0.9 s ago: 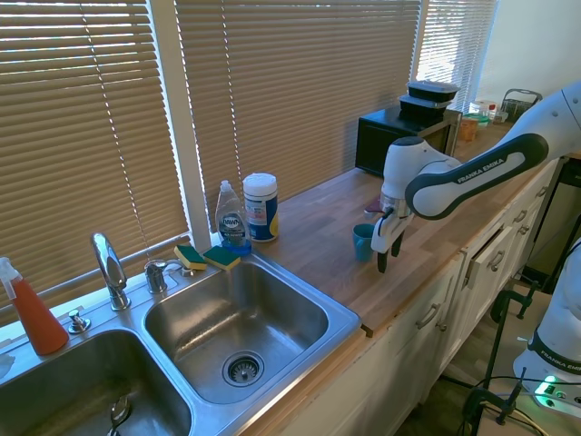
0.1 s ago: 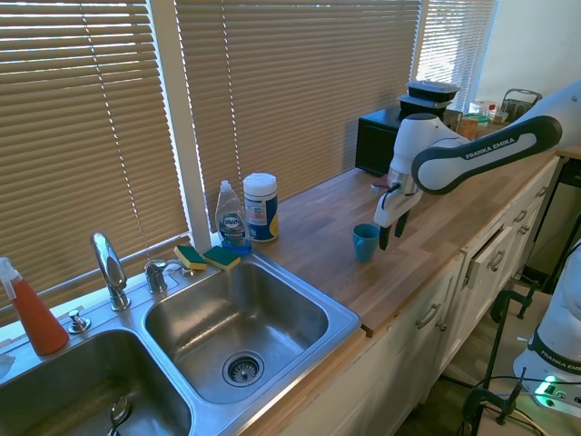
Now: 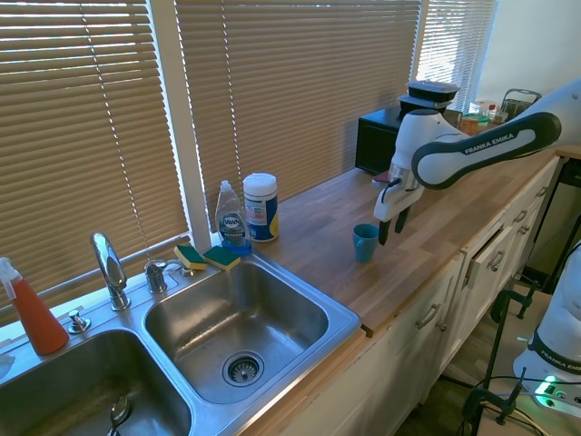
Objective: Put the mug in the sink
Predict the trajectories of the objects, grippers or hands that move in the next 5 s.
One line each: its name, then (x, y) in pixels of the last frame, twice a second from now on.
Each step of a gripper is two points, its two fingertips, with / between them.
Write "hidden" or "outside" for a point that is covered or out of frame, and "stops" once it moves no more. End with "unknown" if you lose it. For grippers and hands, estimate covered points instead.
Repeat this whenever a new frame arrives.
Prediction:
teal mug: (365, 243) (365, 243) (365, 243) (365, 243) (365, 243) (364, 240) (361, 235) (348, 233) (324, 235) (269, 259) (224, 295)
gripper: (398, 230)/(382, 240) (392, 218)/(373, 225) (385, 226)/(365, 231) (382, 237)/(362, 242) (379, 239)/(364, 243) (374, 240)/(366, 242) (370, 241)/(369, 241) (360, 227)/(360, 227) (329, 235)/(328, 235) (277, 254)/(276, 255) (239, 287)/(239, 287)

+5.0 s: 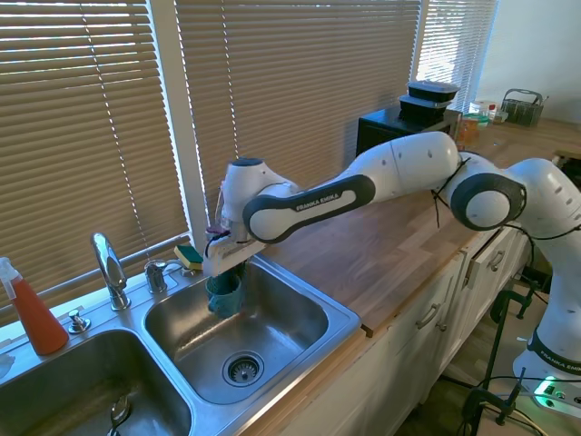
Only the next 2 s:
teal mug: (224, 295) (217, 319) (215, 343) (218, 350) (220, 351)
gripper: (239, 287)/(239, 287) (227, 313)/(227, 313) (229, 337)/(228, 337) (229, 341)/(229, 341) (230, 332)/(225, 336)

